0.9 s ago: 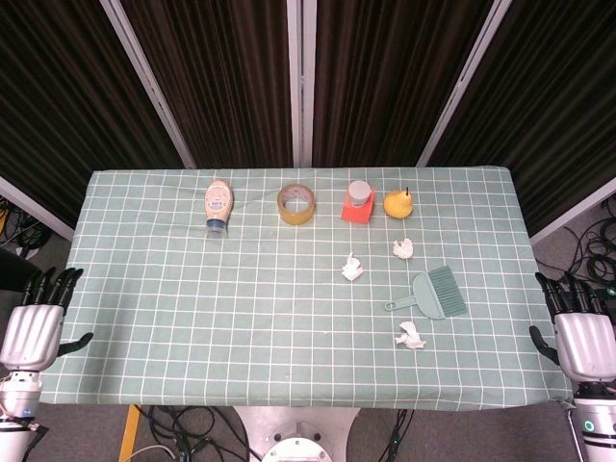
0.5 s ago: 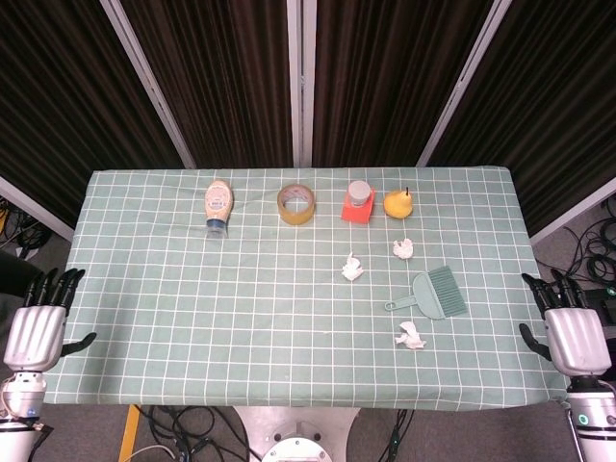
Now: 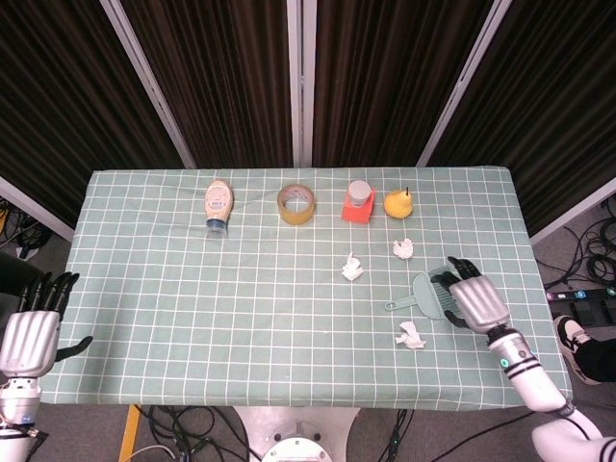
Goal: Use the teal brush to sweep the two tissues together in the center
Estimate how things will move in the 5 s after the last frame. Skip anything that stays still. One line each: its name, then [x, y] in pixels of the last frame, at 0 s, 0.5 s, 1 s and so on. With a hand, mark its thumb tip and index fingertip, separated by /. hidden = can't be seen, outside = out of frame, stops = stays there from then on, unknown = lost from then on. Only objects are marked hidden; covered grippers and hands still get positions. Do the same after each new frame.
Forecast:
teal hand brush: [433, 295] [433, 295] [433, 295] [436, 286] [434, 264] [394, 254] [354, 265] [371, 280] [431, 317] [418, 321] [385, 291]
crumpled white tissue: [352, 269] [352, 269] [352, 269] [352, 269] [352, 269] [352, 269] [335, 277] [324, 283] stops
crumpled white tissue: [403, 248] [403, 248] [403, 248] [403, 248] [403, 248] hidden hidden [333, 270] stops
crumpled white tissue: [410, 336] [410, 336] [410, 336] [410, 336] [410, 336] [410, 336] [410, 336] [410, 336] [410, 336] [406, 337] [379, 322]
left robot hand: [91, 338]/[78, 274] [88, 341]/[73, 278] [87, 341]/[72, 279] [87, 341]/[72, 280] [85, 341]/[70, 279] [81, 342]/[66, 279] [80, 343]/[64, 280] [83, 341]/[68, 279] [88, 340]/[73, 277] stops
right robot hand: [446, 312]/[431, 279] [413, 316]/[399, 295] [405, 313]/[393, 296] [407, 300]/[397, 285] [408, 270]/[401, 255] [374, 254]/[368, 240] [337, 265]/[332, 250] [359, 277]/[354, 261] [416, 309]/[416, 294] [402, 315]/[404, 300] [366, 287]/[367, 272]

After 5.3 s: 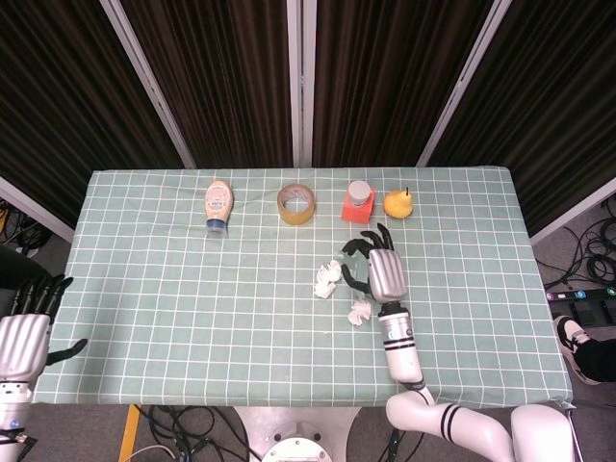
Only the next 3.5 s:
teal hand brush: [365, 269] [365, 298] [352, 296] [337, 279] [366, 279] [422, 292] [428, 272] [428, 272]
crumpled white tissue: [360, 311] [357, 313] hidden [335, 295] stops
right robot hand: [344, 266]/[345, 251] [349, 296]/[348, 281] [335, 295]/[334, 280] [320, 275]/[319, 261] [348, 277]/[345, 264] [405, 295]/[398, 283] [419, 300]/[403, 259] [496, 312]/[495, 262]

